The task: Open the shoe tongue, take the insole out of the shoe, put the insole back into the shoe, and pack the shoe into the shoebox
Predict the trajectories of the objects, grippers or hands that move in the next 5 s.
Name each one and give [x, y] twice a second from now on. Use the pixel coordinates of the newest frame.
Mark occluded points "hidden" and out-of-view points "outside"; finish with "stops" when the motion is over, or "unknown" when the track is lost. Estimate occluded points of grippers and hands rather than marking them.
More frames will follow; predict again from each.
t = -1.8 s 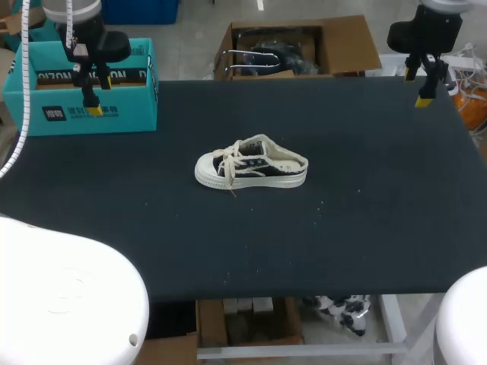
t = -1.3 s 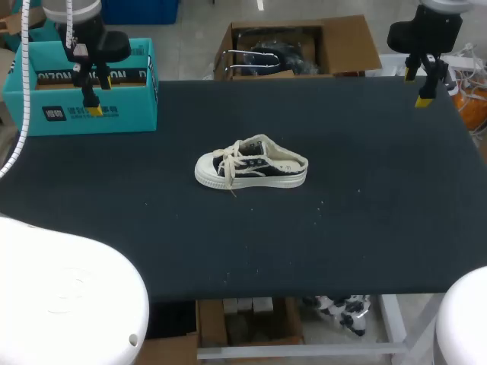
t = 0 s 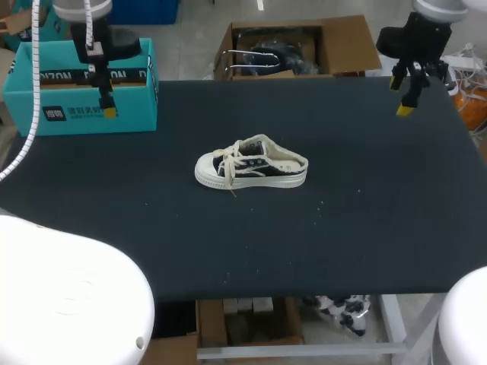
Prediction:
robot's left gripper: [110, 98] [133, 105] [138, 108] [152, 109] [186, 114] [205, 123] [212, 130] [218, 131] [220, 133] [220, 134] [231, 135]
robot's right gripper: [398, 97] [366, 121] [367, 128] [347, 134] [319, 154] [310, 161] [304, 166] [300, 168] [295, 170] stops

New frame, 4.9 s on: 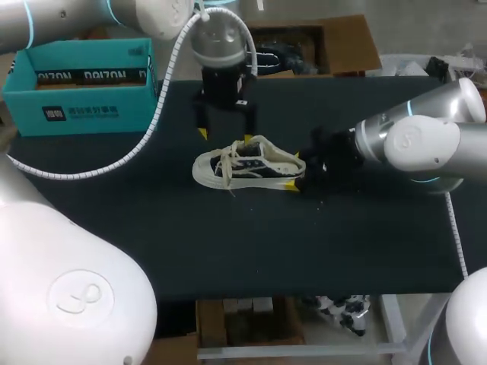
robot's left gripper: [226, 134] [243, 143] [250, 145] [253, 146] [241, 134] [217, 139] [210, 145] [217, 133] [235, 117] [233, 118] [249, 124]

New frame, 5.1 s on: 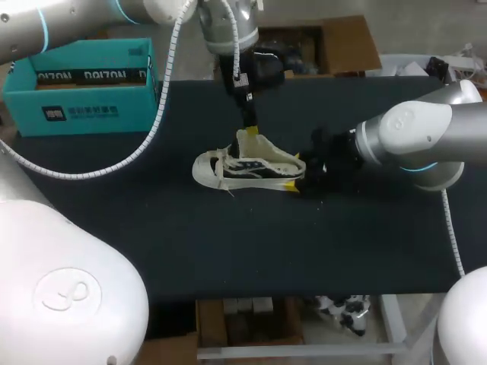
blue and cream insole: [253, 169] [253, 169] [253, 169] [253, 169] [253, 169] [253, 169] [254, 168] [255, 166] [258, 160] stops
robot's left gripper: [253, 128] [255, 144] [255, 161] [251, 168] [254, 174] [254, 173] [253, 167] [255, 164] [264, 150] [267, 147] [267, 146]

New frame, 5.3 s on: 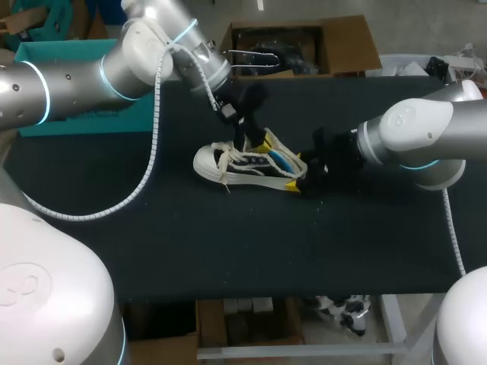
blue and cream insole: [259, 160] [259, 163] [260, 163] [260, 163] [261, 163] [270, 154] [279, 144] [273, 131] [255, 116] [238, 100] [199, 96]
robot's left gripper: [267, 144] [267, 147] [279, 148] [276, 152] [273, 151] [269, 139] [280, 133] [296, 116] [292, 99] [248, 84] [190, 84]
robot's right gripper: [294, 173] [294, 173] [294, 173] [294, 173] [294, 173] [294, 173] [296, 172] [323, 164] [337, 141] [327, 126] [300, 122]

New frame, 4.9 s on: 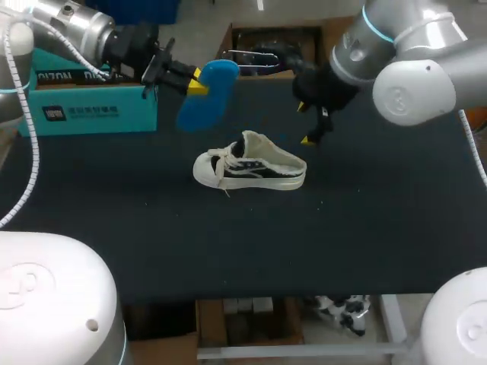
black and white canvas shoe: [249, 163] [249, 163] [249, 163] [249, 163] [251, 164] [262, 166] [276, 170] [278, 170] [276, 173] stops
blue and cream insole: [208, 96] [165, 97] [157, 101] [147, 108] [139, 112] [143, 104] [160, 93] [172, 86] [175, 85] [176, 87] [203, 89]
robot's left gripper: [201, 83] [156, 86] [151, 89] [130, 103] [125, 102] [129, 94] [148, 81] [162, 74] [160, 73] [160, 76] [194, 75]
robot's right gripper: [305, 122] [284, 123] [273, 125] [262, 132] [261, 135] [274, 137] [291, 146] [289, 147] [288, 154] [295, 158] [326, 151]

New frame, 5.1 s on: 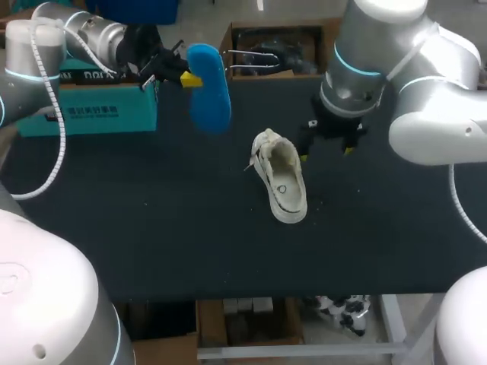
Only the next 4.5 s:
blue and cream insole: [209, 90] [217, 96] [228, 95] [240, 103] [248, 104] [247, 99] [251, 102] stops
robot's left gripper: [198, 75] [206, 81] [215, 80] [229, 89] [237, 81] [236, 83] [240, 84] stops
robot's right gripper: [328, 151] [336, 151] [326, 149] [331, 158] [339, 165] [342, 167] [346, 169] [338, 175] [340, 170] [333, 159]

